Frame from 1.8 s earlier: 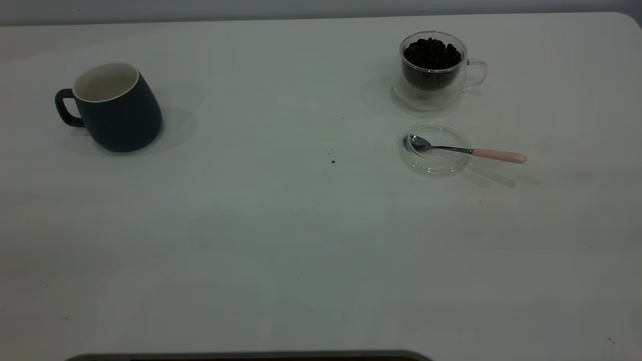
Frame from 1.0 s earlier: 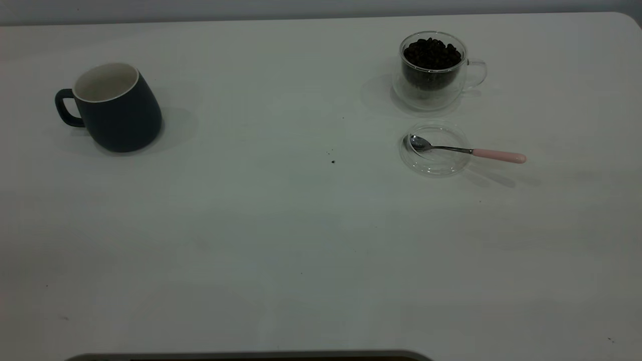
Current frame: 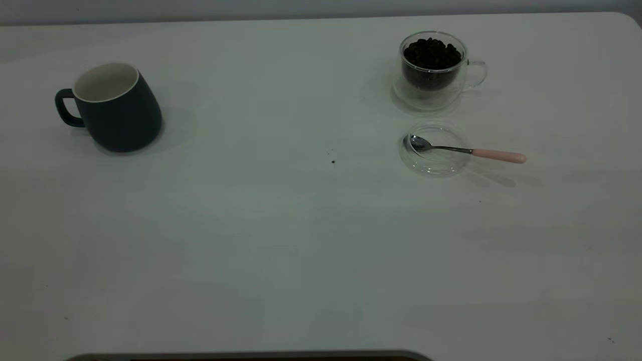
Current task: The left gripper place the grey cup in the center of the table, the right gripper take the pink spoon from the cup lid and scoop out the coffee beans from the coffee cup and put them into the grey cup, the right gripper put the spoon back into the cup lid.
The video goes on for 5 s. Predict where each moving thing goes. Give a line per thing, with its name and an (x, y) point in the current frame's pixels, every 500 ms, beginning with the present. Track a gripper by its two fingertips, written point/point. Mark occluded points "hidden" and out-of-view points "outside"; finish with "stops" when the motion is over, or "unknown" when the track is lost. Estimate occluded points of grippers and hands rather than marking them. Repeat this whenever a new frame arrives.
dark grey mug: (114, 107) (114, 107) (114, 107) (114, 107) (161, 108) (210, 108) (261, 103) (278, 101) stops
robot's left gripper: outside outside outside (18, 71)/(19, 106) (77, 84)/(74, 119) (160, 73)/(153, 109) (250, 62)/(243, 101) (238, 8)/(242, 51) outside outside outside

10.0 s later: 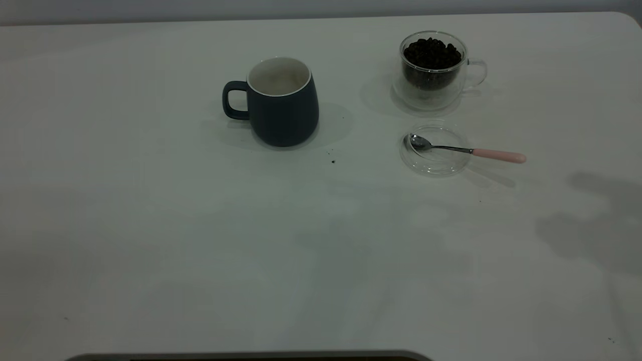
pink-handled spoon: (466, 150) (466, 150) (466, 150) (466, 150) (466, 150) (466, 149) (464, 144) (463, 139) (472, 103) (483, 65) (492, 32)
robot's right gripper: outside (604, 44)/(636, 92) (561, 104)/(586, 147) (541, 135)/(560, 173) (519, 148)/(536, 185) (488, 136)/(505, 171) (485, 134)/(497, 162) (486, 120)/(496, 144) (488, 131)/(491, 138) (510, 106)/(513, 112) (538, 14)/(541, 20)

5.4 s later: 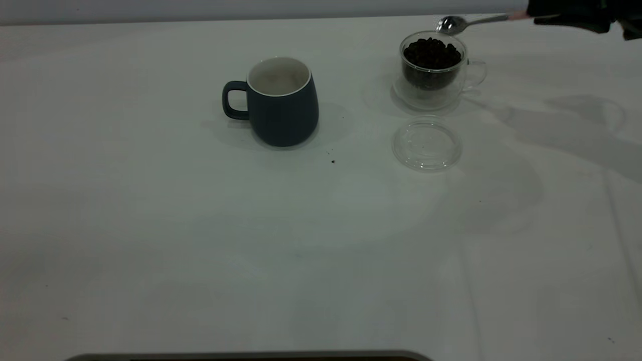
pink-handled spoon: (495, 20) (481, 35) (475, 49) (472, 51) (471, 53) (471, 58) (475, 53) (481, 41) (451, 37) (377, 48) (334, 51)
robot's right gripper: (532, 8)/(536, 13) (508, 26)/(512, 30) (504, 41)/(508, 46) (500, 47)/(504, 52) (504, 47)/(507, 53) (498, 49)/(500, 56) (502, 48)/(504, 56) (515, 42)/(515, 51) (494, 31)/(494, 40) (408, 52)/(410, 60) (370, 38)/(373, 46)

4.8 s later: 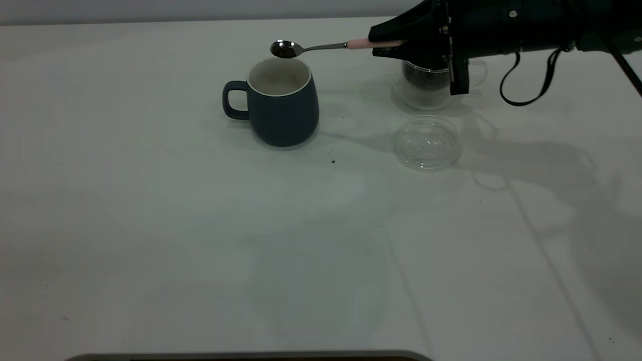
pink-handled spoon: (336, 46) (330, 62) (326, 61) (426, 32) (470, 101) (484, 131) (473, 133) (468, 134) (454, 142) stops
robot's right gripper: (375, 37)/(377, 45) (364, 49)/(367, 56) (361, 52)/(364, 54) (465, 20)/(468, 27) (532, 102)/(533, 110) (519, 120)/(521, 128) (507, 129)/(509, 136) (502, 129)/(504, 135) (486, 139)/(488, 146) (485, 135)/(491, 155) (519, 125)/(529, 155)

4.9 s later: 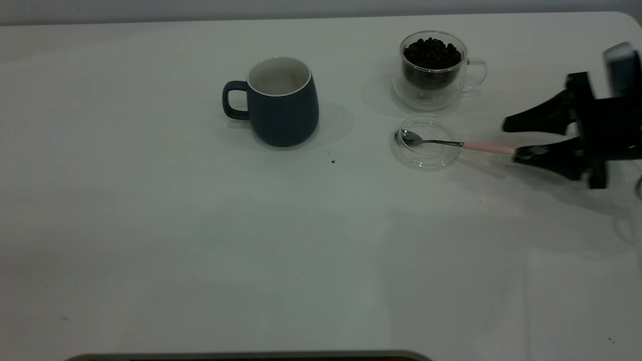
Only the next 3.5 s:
robot's right gripper: (504, 126)/(513, 156) (612, 103)/(640, 131) outside outside outside outside outside outside

